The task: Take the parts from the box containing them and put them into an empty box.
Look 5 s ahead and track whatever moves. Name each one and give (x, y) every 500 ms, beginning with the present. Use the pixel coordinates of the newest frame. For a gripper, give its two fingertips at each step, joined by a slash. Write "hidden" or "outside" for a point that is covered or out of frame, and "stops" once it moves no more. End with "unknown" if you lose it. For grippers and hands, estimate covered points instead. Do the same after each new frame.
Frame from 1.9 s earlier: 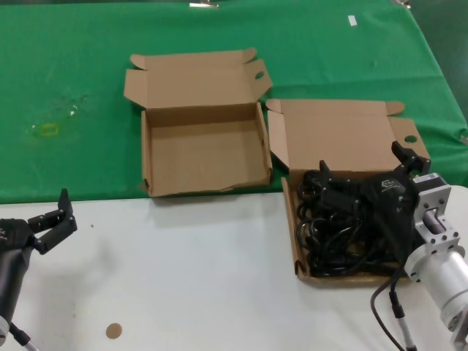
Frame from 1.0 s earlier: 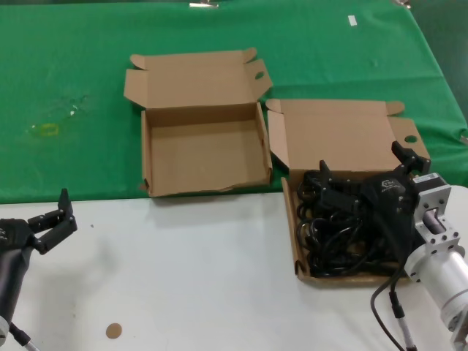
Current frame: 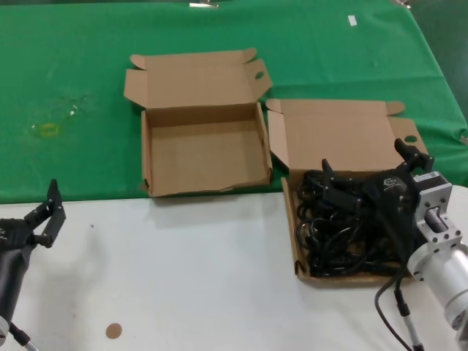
bundled black power cord: (351, 229) (351, 229) (351, 229) (351, 229) (351, 229) (352, 231) (349, 225) (344, 213) (339, 201) (312, 168) (253, 139)
robot's left gripper: outside/(54, 185) (13, 184)/(42, 182) (22, 182)/(34, 181) stops
robot's right gripper: (328, 164)/(398, 144) (329, 162)/(391, 120) (341, 201)/(369, 131) (375, 249)/(363, 175) (375, 255)/(355, 191) (372, 246)/(357, 201) (371, 239)/(363, 216) (373, 217)/(370, 208) (362, 197)/(360, 190) (335, 151)/(333, 145) (261, 125)/(260, 119)

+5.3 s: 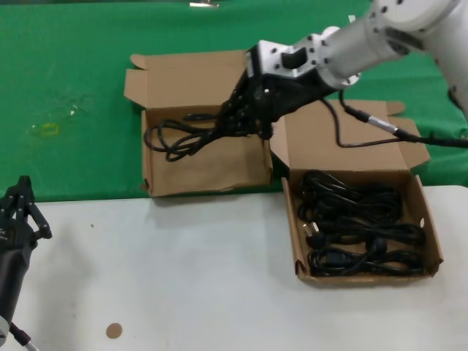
bundled black power cord: (206, 134) (200, 146) (203, 162) stops
robot's left gripper: (26, 182)/(31, 181) (26, 182)/(31, 181) (26, 182)/(31, 181) (26, 182)/(31, 181) (24, 182)/(32, 181) (14, 184)/(42, 182) outside/(53, 184) outside/(64, 189) outside/(66, 191) stops
robot's right gripper: (222, 123)/(221, 117) (210, 133)/(209, 127) (216, 129)/(214, 120) (217, 128)/(214, 106) (209, 141)/(207, 96) (192, 156)/(206, 94) (198, 158)/(233, 98) (232, 156)/(284, 110) (289, 160)/(352, 132) (326, 166)/(395, 148) (326, 166)/(395, 148)

